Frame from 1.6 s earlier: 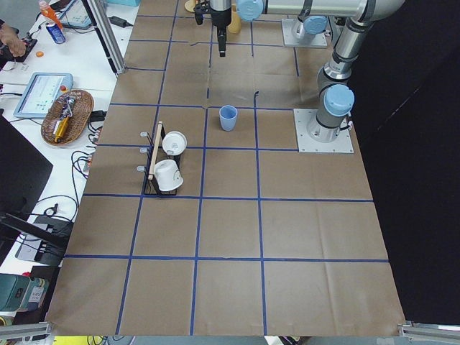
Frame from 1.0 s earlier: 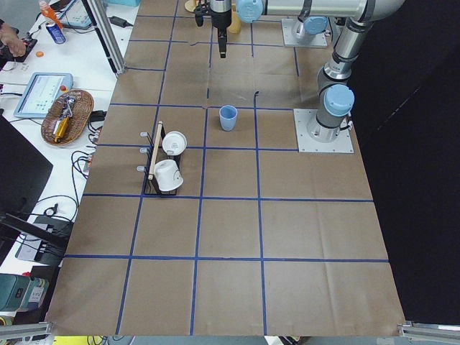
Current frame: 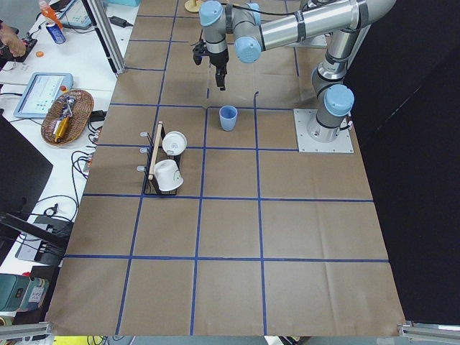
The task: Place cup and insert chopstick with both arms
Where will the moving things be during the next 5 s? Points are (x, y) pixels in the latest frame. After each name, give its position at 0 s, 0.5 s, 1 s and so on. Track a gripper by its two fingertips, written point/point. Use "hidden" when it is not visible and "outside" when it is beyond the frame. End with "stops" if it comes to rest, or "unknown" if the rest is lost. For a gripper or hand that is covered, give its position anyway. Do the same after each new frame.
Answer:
light blue cup: (228, 118) (228, 118) (227, 116) (224, 109) (220, 103) (217, 92) (212, 75) (208, 61) stops
right gripper: (222, 91)/(221, 86) (225, 104)/(224, 100) (226, 112)/(226, 108) (223, 105)/(223, 101) (220, 98)/(219, 94) (216, 86)/(216, 83) (211, 69)/(211, 66) (207, 55)/(207, 52) (206, 53)/(206, 50) (206, 52)/(205, 48) (210, 53)/(210, 50)

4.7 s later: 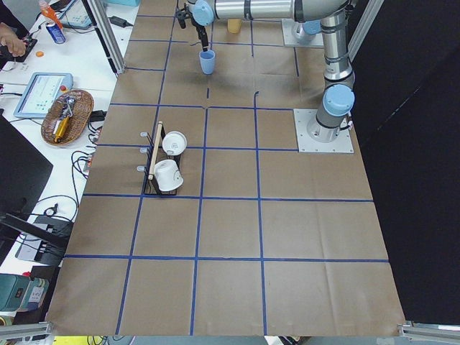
right gripper: (206, 51)/(205, 47) (214, 55)/(213, 51) (222, 59)/(222, 55) stops

